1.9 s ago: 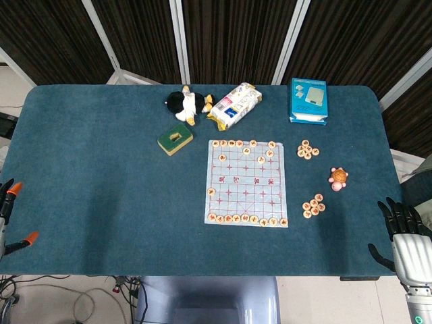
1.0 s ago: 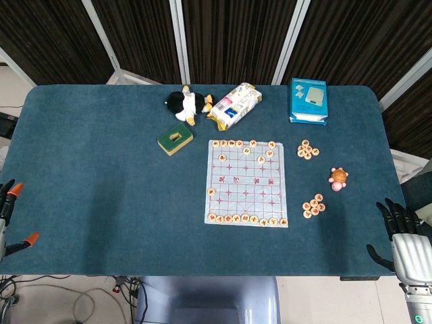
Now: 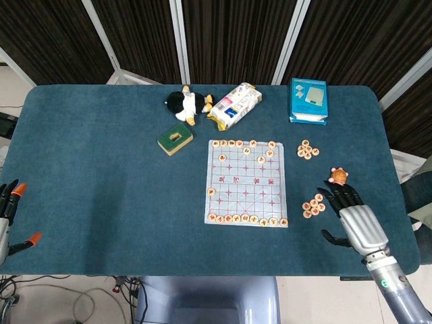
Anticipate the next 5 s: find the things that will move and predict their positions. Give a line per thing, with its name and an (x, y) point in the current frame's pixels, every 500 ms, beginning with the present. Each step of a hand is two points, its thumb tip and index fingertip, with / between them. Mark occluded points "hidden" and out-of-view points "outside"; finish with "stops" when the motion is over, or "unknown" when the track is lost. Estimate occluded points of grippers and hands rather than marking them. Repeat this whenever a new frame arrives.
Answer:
right robot hand: (323, 231)/(318, 189) (273, 230)/(261, 196) (241, 230)/(233, 201) (224, 227)/(218, 202) (220, 224)/(216, 200) (218, 224)/(215, 202) (216, 225)/(214, 206) (215, 225)/(213, 208) (214, 226)/(212, 211) (212, 225)/(211, 213) (210, 225)/(211, 214)

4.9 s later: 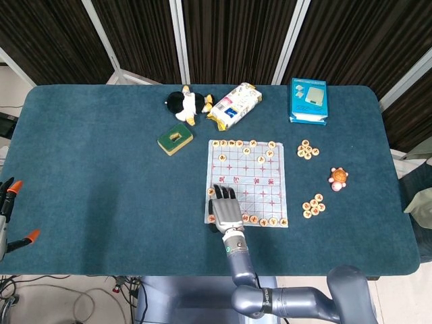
round wooden xiangqi piece with red character: (211, 219) (211, 219) (209, 217) (206, 207) (202, 197) (202, 190) (208, 189) (211, 189) stops
right robot hand: (211, 225)/(211, 214) (210, 225)/(210, 214) (208, 223)/(208, 213) (205, 212)/(205, 202) (201, 203)/(200, 192) (201, 195)/(201, 185) (206, 195)/(207, 184) stops

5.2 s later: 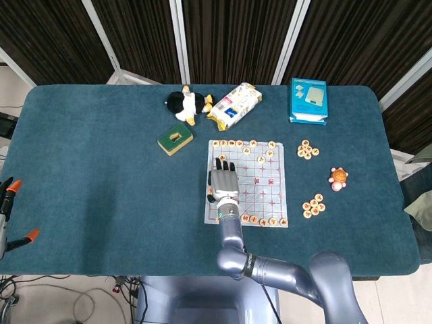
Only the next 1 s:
right robot hand: (209, 196)/(209, 184) (205, 196)/(204, 178) (237, 185)/(235, 153)

